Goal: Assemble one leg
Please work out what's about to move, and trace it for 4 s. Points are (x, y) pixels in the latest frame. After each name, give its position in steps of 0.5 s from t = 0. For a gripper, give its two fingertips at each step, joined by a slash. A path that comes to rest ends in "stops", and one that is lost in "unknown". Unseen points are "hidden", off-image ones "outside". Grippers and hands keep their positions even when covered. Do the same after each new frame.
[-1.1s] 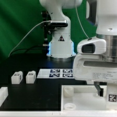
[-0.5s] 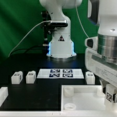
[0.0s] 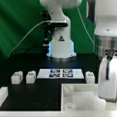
gripper: (111, 93)/(110, 99) (111, 91)/(110, 102) (109, 88)/outside (103, 88)/outside (102, 90)/outside (106, 90)/(116, 93) (109, 88)/(111, 94) (110, 87)/(109, 93) (112, 81)/(111, 92)

